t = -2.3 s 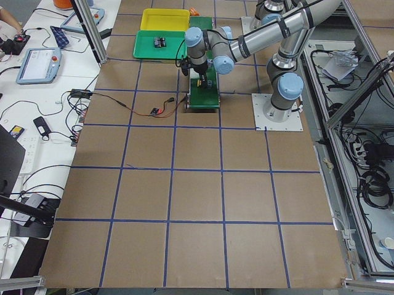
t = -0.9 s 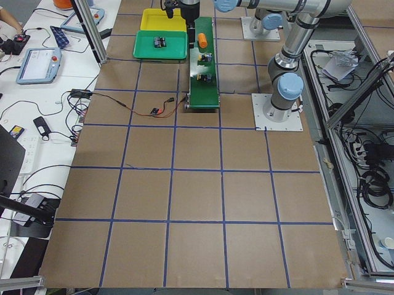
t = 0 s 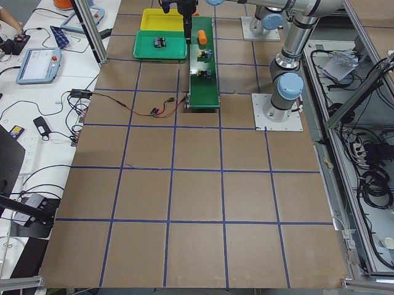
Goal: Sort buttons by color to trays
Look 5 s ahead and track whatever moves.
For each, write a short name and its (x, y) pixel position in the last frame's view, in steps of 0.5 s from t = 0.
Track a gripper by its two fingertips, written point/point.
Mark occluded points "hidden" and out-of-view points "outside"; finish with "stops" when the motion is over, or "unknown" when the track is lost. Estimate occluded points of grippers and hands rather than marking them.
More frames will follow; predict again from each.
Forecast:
yellow push button with dark body: (205, 54) (205, 52) (205, 50) (204, 48) (204, 46) (204, 44) (204, 43) (204, 41) (201, 37) (196, 30) (190, 23)
yellow push button with black and white body: (204, 74) (204, 71) (204, 69) (204, 67) (204, 65) (204, 62) (204, 60) (203, 58) (203, 56) (203, 54) (203, 52)
plain orange cylinder: (202, 37) (202, 36) (202, 34) (202, 32) (202, 30) (202, 28) (202, 27) hidden hidden hidden (201, 19)
robot's left gripper: (189, 44)/(189, 32) (191, 44)/(191, 33) (190, 42)/(190, 31) (185, 37)/(187, 25) stops
robot's right gripper: (196, 6)/outside (196, 7)/outside (197, 7)/outside (197, 9)/(200, 1) (197, 13)/(199, 5) (199, 23)/(201, 14) (201, 34)/(203, 25) (202, 42)/(204, 33) (202, 45)/(204, 37) (200, 41)/(201, 38) (184, 23)/(186, 20)

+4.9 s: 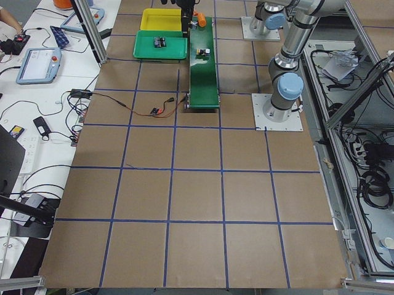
yellow push button with dark body: (192, 25) (177, 16) (166, 11) (167, 18) (167, 22) stops
yellow push button with black and white body: (203, 52) (203, 50) (203, 48) (203, 46) (203, 44) (203, 42) (203, 40) (203, 38) (202, 36) (201, 32) (198, 26)
robot's right gripper: (188, 27)/(189, 24) (170, 14)/(172, 11) (165, 13)/(166, 10) (165, 14)/(168, 8) outside (191, 4)/outside (195, 22)/(196, 14) (200, 33)/(201, 24) (201, 39)/(202, 31) (204, 41)/(205, 36) (201, 33)/(201, 29)

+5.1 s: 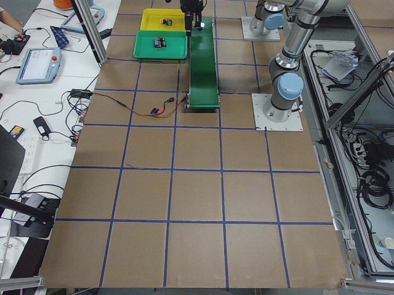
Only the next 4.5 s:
yellow push button with black and white body: (198, 25) (180, 19) (167, 16) (165, 21) (164, 25) stops
robot's left gripper: (189, 36)/(190, 23) (192, 38)/(193, 24) (191, 43)/(192, 30) stops
robot's right gripper: (200, 32)/(200, 28) (180, 18)/(181, 14) (165, 22)/(167, 18) (165, 24)/(167, 19) (171, 16)/(174, 8) (190, 1)/outside outside outside outside outside

